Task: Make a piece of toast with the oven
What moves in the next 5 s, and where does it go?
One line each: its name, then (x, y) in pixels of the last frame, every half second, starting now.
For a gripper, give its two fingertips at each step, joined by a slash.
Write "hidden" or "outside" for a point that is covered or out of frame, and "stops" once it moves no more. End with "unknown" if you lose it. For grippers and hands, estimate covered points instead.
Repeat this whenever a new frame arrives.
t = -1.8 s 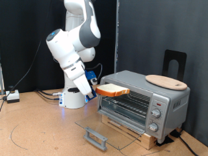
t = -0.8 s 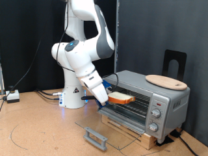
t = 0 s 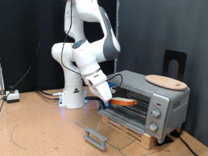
slice of bread: (124, 101) (125, 101) (127, 101) (133, 100) (133, 101) (132, 102) (134, 99) (135, 97) (131, 99) (130, 100) (129, 100)
fork with blue grip block: (105, 102) (107, 101) (109, 101) (115, 99) (113, 100) (110, 101) (111, 99) (111, 95) (106, 96) (104, 97) (103, 97)
gripper: (106, 105)/(103, 103) (108, 104)/(105, 102) (110, 104)/(106, 102) (118, 102)/(113, 100) (115, 103)/(110, 102) (112, 104)/(107, 103) (113, 102)/(108, 101) (114, 97)/(109, 96) (108, 99)/(103, 97) (103, 101)/(98, 99) (104, 100)/(99, 99)

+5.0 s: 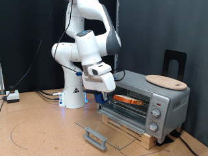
fork with blue grip block: (103, 97) (103, 98) (103, 98) (104, 98) (104, 98) (103, 99) (103, 99) (103, 98) (103, 97) (102, 95) (95, 93)
gripper: (104, 100)/(99, 99) (104, 101)/(98, 101) (105, 101)/(99, 101) (106, 101)/(100, 101) (106, 101)/(100, 101) (106, 101)/(101, 101) (105, 102)/(100, 101) (105, 100)/(100, 101) (105, 98)/(100, 100) (105, 98)/(100, 98) (89, 96)/(86, 94)

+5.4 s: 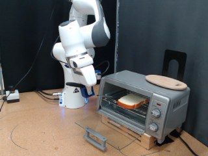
fork with blue grip block: (88, 91) (90, 74) (102, 69) (112, 65) (121, 64) (125, 68) (128, 71) (129, 70) stops
gripper: (89, 94)/(86, 93) (92, 77)/(88, 77) (100, 71)/(95, 71) (117, 66)/(111, 66) (125, 64)/(119, 64) (129, 69)/(122, 68) (134, 71)/(126, 71) (139, 64)/(127, 65) (137, 54)/(125, 56) (128, 59)/(117, 61) (120, 62)/(110, 63)

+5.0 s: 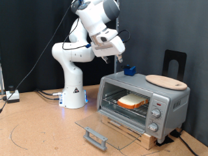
gripper: (120, 62)/(110, 63) (111, 65)/(101, 65) (102, 71)/(93, 70) (97, 77)/(92, 74) (78, 91)/(86, 83) (77, 93)/(87, 82) (67, 103)/(81, 91) (69, 99)/(80, 84) (61, 114)/(73, 100) (60, 121)/(72, 107) (66, 122)/(75, 107)

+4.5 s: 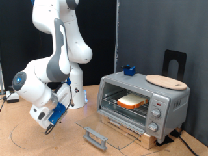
glass oven door with handle: (109, 130) (109, 130) (109, 130) (109, 129) (111, 120) (115, 112) (120, 106) (124, 103) stops
gripper: (60, 121)/(72, 107) (66, 122)/(75, 107) (73, 127)/(82, 112) (84, 123)/(91, 108) (83, 108)/(87, 91) (88, 97)/(91, 81) (93, 89)/(96, 73) (96, 84)/(99, 69) (90, 91)/(96, 76) (89, 93)/(95, 77) (87, 98)/(93, 81)

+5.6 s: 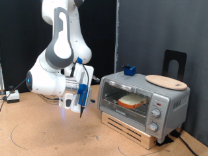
gripper: (94, 100)/(98, 83) (101, 111)/(107, 93) (103, 110)/(106, 91) (111, 123)/(116, 103) (114, 119)/(116, 100) (126, 127)/(129, 108) (135, 137)/(139, 118) (135, 142)/(138, 123) (139, 141)/(142, 122) (143, 141)/(146, 123) (148, 139)/(151, 121)

